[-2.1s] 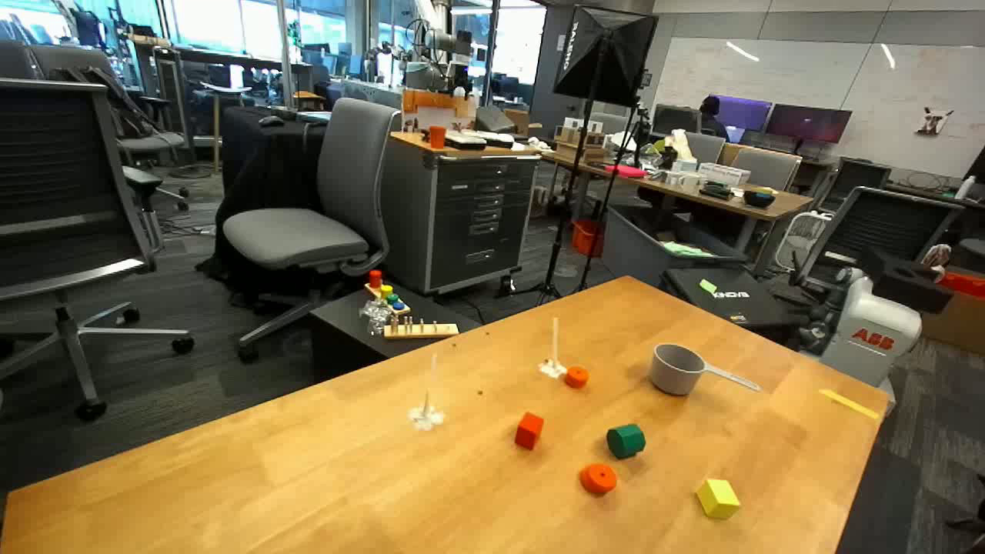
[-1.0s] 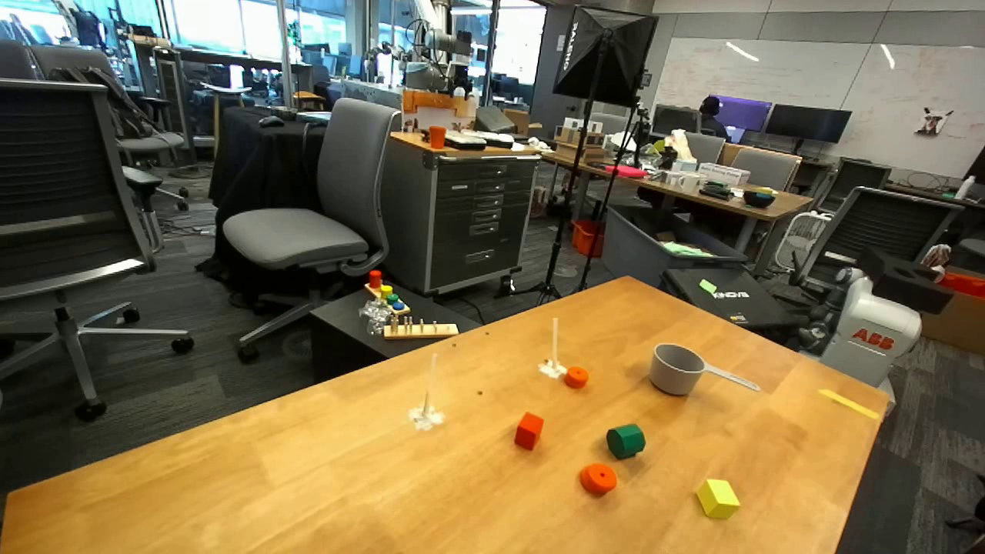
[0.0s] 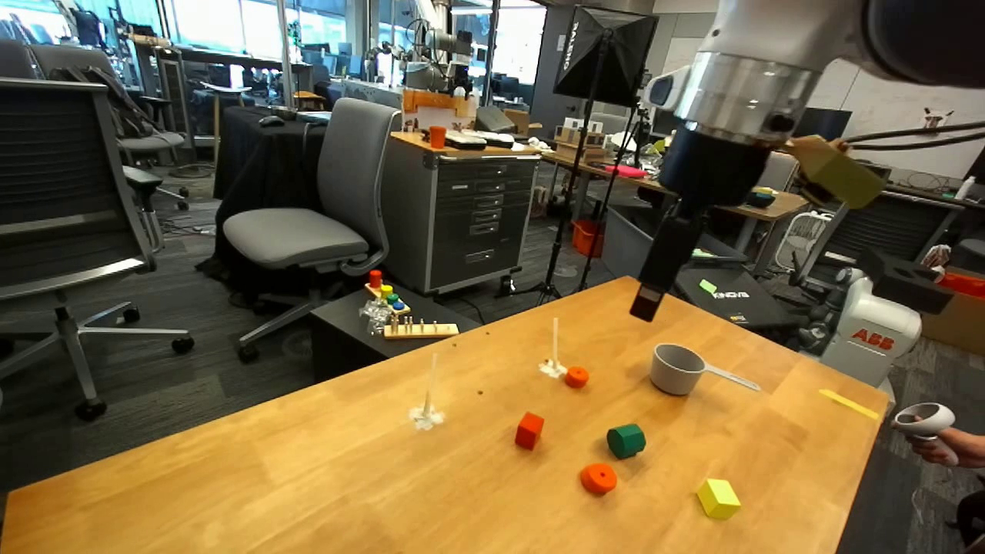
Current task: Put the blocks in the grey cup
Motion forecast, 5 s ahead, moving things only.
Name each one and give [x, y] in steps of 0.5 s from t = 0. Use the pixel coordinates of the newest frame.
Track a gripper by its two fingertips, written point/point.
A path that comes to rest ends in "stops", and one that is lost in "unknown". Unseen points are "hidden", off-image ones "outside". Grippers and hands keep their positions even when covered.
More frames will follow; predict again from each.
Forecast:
red cube block: [529, 431] [529, 431] [529, 431] [529, 431] [529, 431] [529, 431] [529, 432] [528, 432] [532, 419] [582, 341] [640, 334]
gripper: [657, 282]/[640, 315] [633, 293]/[613, 328] [616, 317]/[591, 354] [587, 347]/[556, 386] [587, 368]/[556, 407] [574, 405]/[543, 447] [554, 410]/[522, 451] [533, 421]/[513, 445] [533, 412]/[519, 427] [581, 335]/[567, 346] [650, 326]/[635, 335]

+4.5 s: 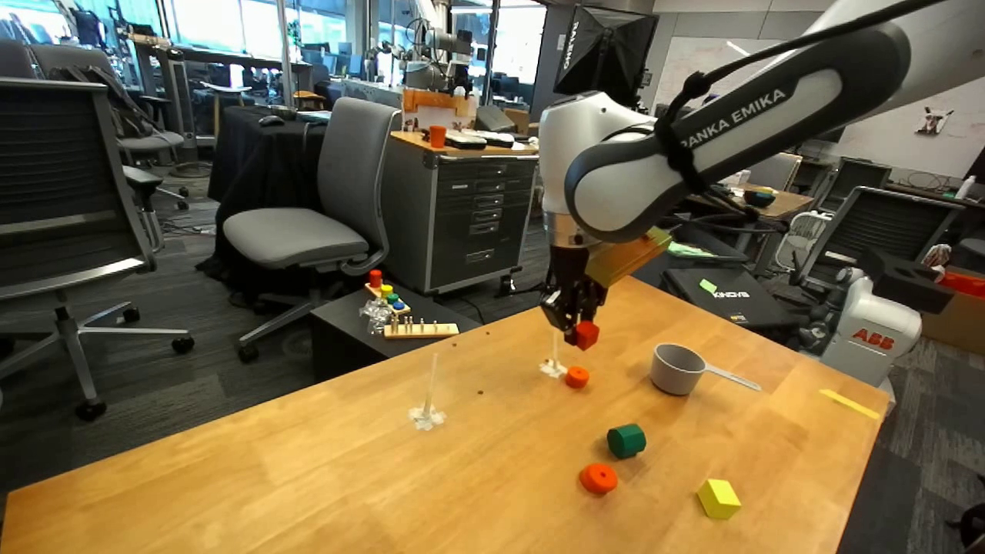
red cube block: [585, 336] [644, 334] [671, 345] hidden hidden hidden hidden hidden hidden hidden hidden
gripper: [586, 332]/[572, 342] [653, 327]/[638, 336] [679, 334]/[663, 342] [681, 324]/[645, 343] [628, 350]/[590, 377] [597, 401]/[543, 418] [616, 412]/[558, 425] [660, 406]/[603, 421] [667, 406]/[613, 426] [668, 412]/[614, 433] [669, 419]/[616, 440]

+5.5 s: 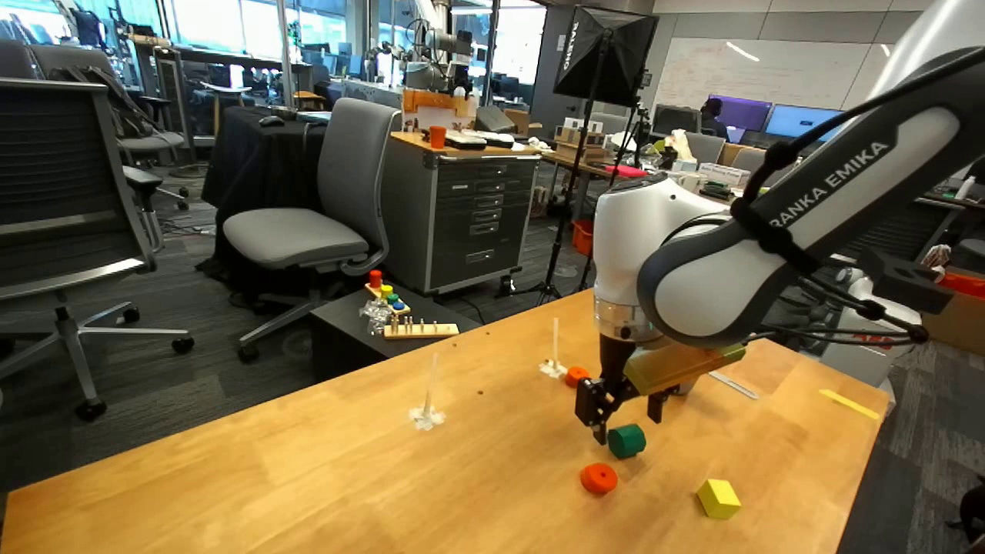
green cylindrical block: [625, 440] [626, 442] [640, 407] [655, 371] [670, 334] [682, 359] [682, 362] hidden hidden hidden hidden
gripper: [652, 420]/[602, 441] [644, 434]/[608, 449] [643, 430]/[621, 438] [648, 363]/[626, 367] [677, 340]/[656, 342] [702, 347]/[673, 350] [701, 353]/[653, 361] [690, 397]/[651, 422] [722, 413]/[706, 454] [735, 415]/[748, 467] [729, 434]/[760, 492]

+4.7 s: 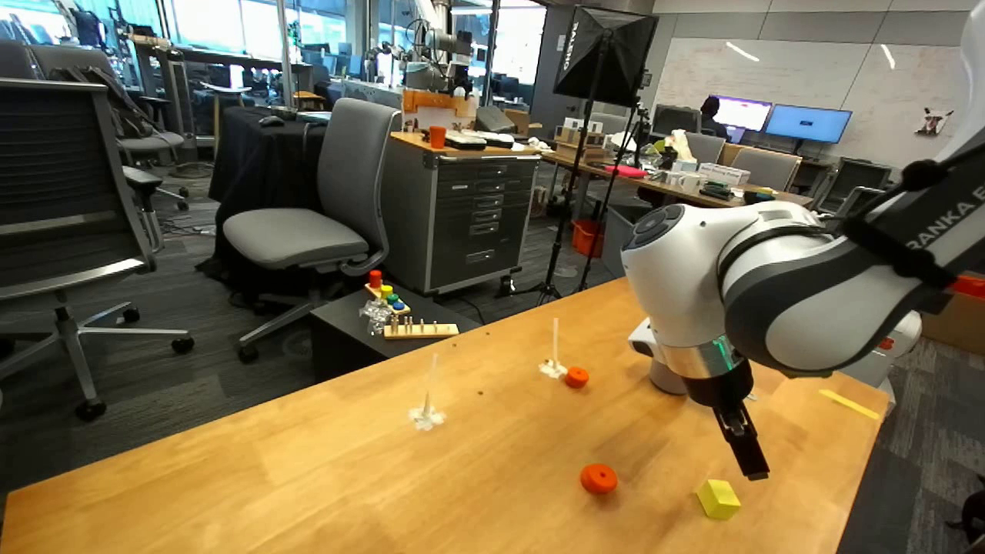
yellow cube block: [719, 499] [719, 499] [719, 499] [716, 496] [711, 487] [691, 437] [677, 381] [671, 342] [668, 331] [670, 353] [671, 360]
gripper: [732, 419]/[756, 474] [726, 444]/[761, 506] [732, 457]/[769, 521] [729, 470]/[763, 528] [728, 479]/[741, 504] [711, 449]/[722, 472] [694, 372]/[695, 388] [694, 336]/[688, 348] [689, 336]/[679, 347] [692, 341]/[672, 356] [695, 337]/[663, 357]

